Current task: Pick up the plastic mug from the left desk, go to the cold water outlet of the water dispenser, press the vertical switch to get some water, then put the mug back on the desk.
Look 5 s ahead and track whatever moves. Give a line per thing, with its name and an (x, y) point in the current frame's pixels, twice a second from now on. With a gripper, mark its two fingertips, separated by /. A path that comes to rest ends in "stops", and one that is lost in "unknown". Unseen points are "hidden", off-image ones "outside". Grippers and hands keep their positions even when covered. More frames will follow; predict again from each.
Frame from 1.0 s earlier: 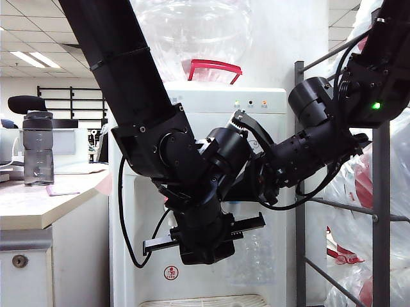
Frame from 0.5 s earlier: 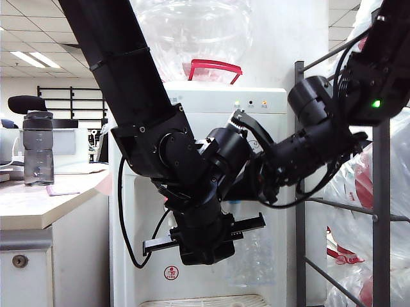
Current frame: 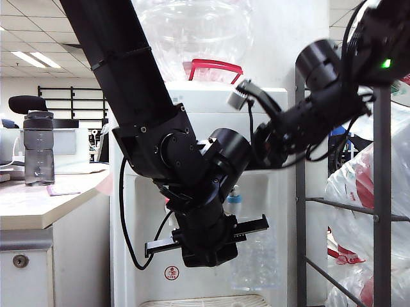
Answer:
clear plastic mug: (250, 258) (252, 260) (251, 263) (249, 266) (248, 249) (248, 223) (252, 176) (247, 118) (209, 67) (107, 48) (51, 95)
robot's left gripper: (217, 261)/(220, 261) (218, 262)/(221, 262) (217, 266)/(220, 266) (215, 271)/(218, 271) (210, 274)/(213, 274) (211, 237)/(214, 236) (217, 191)/(220, 190) (215, 133)/(217, 132) (182, 84)/(185, 83) (79, 34)/(82, 34) outside
robot's right gripper: (229, 169)/(229, 169) (235, 152)/(235, 152) (238, 131)/(238, 131) (240, 126)/(240, 126) (242, 119)/(242, 119) (243, 101)/(243, 101) (246, 69)/(246, 69) (258, 16)/(258, 16) outside outside outside

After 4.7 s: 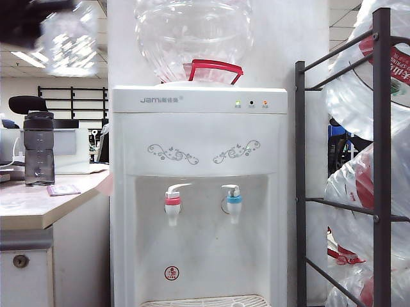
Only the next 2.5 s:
clear plastic mug: (67, 40) (40, 130) (29, 177) (33, 178) stops
robot's left gripper: (39, 48)/(42, 48) (0, 154)/(3, 154) (3, 179)/(6, 179) outside/(17, 167) outside outside

